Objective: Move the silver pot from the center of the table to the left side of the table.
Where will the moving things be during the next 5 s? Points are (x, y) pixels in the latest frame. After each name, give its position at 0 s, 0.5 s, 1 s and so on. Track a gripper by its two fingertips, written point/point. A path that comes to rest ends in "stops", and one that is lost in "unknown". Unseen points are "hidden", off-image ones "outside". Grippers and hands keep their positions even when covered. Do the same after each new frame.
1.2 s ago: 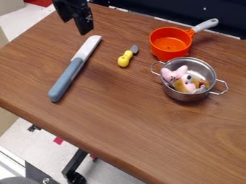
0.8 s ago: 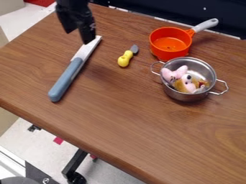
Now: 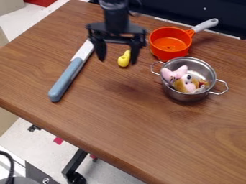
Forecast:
silver pot with two handles: (188, 79) (188, 79) (188, 79) (188, 79) (193, 78) (196, 79) (196, 79) (196, 79) (196, 79) (193, 80) (189, 87)
pink plush dog: (183, 80) (183, 80) (183, 80) (183, 80) (188, 80) (190, 80) (191, 80) (191, 80) (191, 79) (189, 80) (187, 87)
black robot gripper: (102, 61)/(133, 64) (122, 71)/(156, 71) (126, 74)/(159, 74) (130, 78)/(163, 76) (135, 82)/(167, 79) (138, 85)/(170, 81) (142, 84)/(174, 80) (148, 85)/(180, 81) (150, 88)/(182, 84) (154, 92)/(175, 89) (155, 93)/(167, 92)

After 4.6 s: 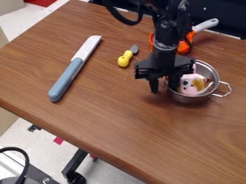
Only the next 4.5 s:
silver pot with two handles: (192, 81) (188, 89) (172, 88) (138, 75) (122, 79) (109, 83) (100, 87) (99, 89) stops
pink plush dog: (188, 81) (186, 89) (171, 89) (138, 76) (122, 80) (110, 84) (101, 87) (103, 90) stops
black robot gripper: (155, 92)/(173, 91) (155, 93)/(166, 93) (141, 88)/(146, 89) (110, 77)/(115, 80) (95, 80)/(100, 84) (83, 83)/(87, 87) (73, 83)/(81, 87) (70, 82)/(91, 87) (66, 60)/(92, 66) (74, 38)/(100, 47)

